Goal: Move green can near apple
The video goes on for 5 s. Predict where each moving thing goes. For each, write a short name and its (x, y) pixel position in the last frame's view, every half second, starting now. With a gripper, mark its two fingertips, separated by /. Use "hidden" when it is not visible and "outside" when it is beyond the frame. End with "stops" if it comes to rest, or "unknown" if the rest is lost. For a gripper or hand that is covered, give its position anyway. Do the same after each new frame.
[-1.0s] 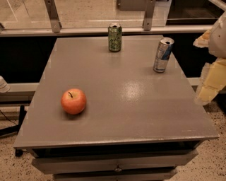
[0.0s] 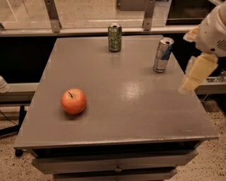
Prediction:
robot gripper: (182, 91)/(184, 37) (158, 73)/(167, 27) (139, 57)/(154, 17) (132, 56)/(148, 19) (125, 54)/(143, 22) (113, 53)/(131, 26) (106, 50)/(122, 28) (104, 46)/(117, 29) (106, 41)/(112, 32) (104, 41)/(109, 33) (102, 41)/(107, 34)

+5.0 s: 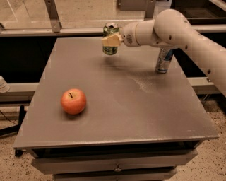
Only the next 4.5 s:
green can: (111, 39) (103, 47) (98, 58) (98, 69) (95, 76) (94, 78) (94, 80) (93, 81) (94, 84) (94, 84)
robot gripper: (102, 41)/(107, 34) (94, 50)/(100, 40) (90, 63)/(96, 50) (90, 76)/(94, 61) (88, 84)/(91, 68) (87, 87)/(90, 70) (86, 89)/(90, 71) (88, 93)/(91, 68) (94, 105)/(96, 61) (109, 102)/(117, 61)

